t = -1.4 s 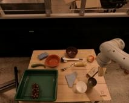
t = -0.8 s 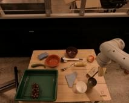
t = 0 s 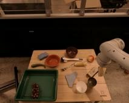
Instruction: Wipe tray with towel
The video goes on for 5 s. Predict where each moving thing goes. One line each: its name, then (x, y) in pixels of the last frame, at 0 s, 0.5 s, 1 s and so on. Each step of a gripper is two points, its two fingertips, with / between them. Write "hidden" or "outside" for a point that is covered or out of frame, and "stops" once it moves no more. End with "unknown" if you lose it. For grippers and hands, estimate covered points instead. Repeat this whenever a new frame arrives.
robot's right gripper: (99, 74)/(96, 60) (93, 75)/(90, 61) (89, 77)/(86, 63) (84, 80)/(82, 65) (80, 82)/(78, 67) (80, 81)/(78, 66) (76, 81)/(75, 66) (71, 82)/(71, 67) (70, 83)/(70, 68) (70, 83)/(70, 69) (69, 83)/(68, 69)

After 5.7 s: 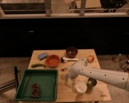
grey-blue folded towel: (71, 79) (71, 79) (71, 79) (70, 78) (69, 77) (69, 76) (67, 75) (65, 76) (62, 76) (59, 77) (57, 78)
robot's right gripper: (67, 83)/(69, 70) (68, 83)/(70, 71) (68, 82)/(70, 72) (68, 78)/(69, 76) (69, 77)/(69, 76) (69, 76)/(69, 75) (68, 74)/(68, 73) (66, 73)/(66, 73) (63, 73)/(63, 72) (59, 73)/(59, 72) (55, 74)/(54, 74)

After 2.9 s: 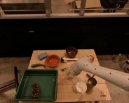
grey-blue folded towel: (68, 75) (65, 75) (62, 76) (60, 77) (57, 78) (54, 78) (52, 79) (49, 80) (46, 80) (43, 81) (42, 82)
robot's right gripper: (68, 75)/(68, 74) (67, 74)/(67, 73) (64, 73)/(64, 72) (60, 73)/(60, 72) (55, 74)/(55, 73) (51, 76)/(51, 75) (49, 78)/(48, 77) (46, 79)/(45, 79) (42, 81)/(42, 80) (42, 82)/(41, 81) (41, 84)/(40, 81)

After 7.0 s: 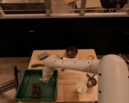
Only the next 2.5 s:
grey-blue folded towel: (44, 80) (41, 82) (41, 83) (45, 83) (47, 82) (44, 80)
robot's right gripper: (43, 81)/(43, 80) (38, 82)/(38, 81) (39, 86)/(38, 85) (46, 86)/(45, 85) (46, 82)/(46, 82) (41, 82)/(41, 81)

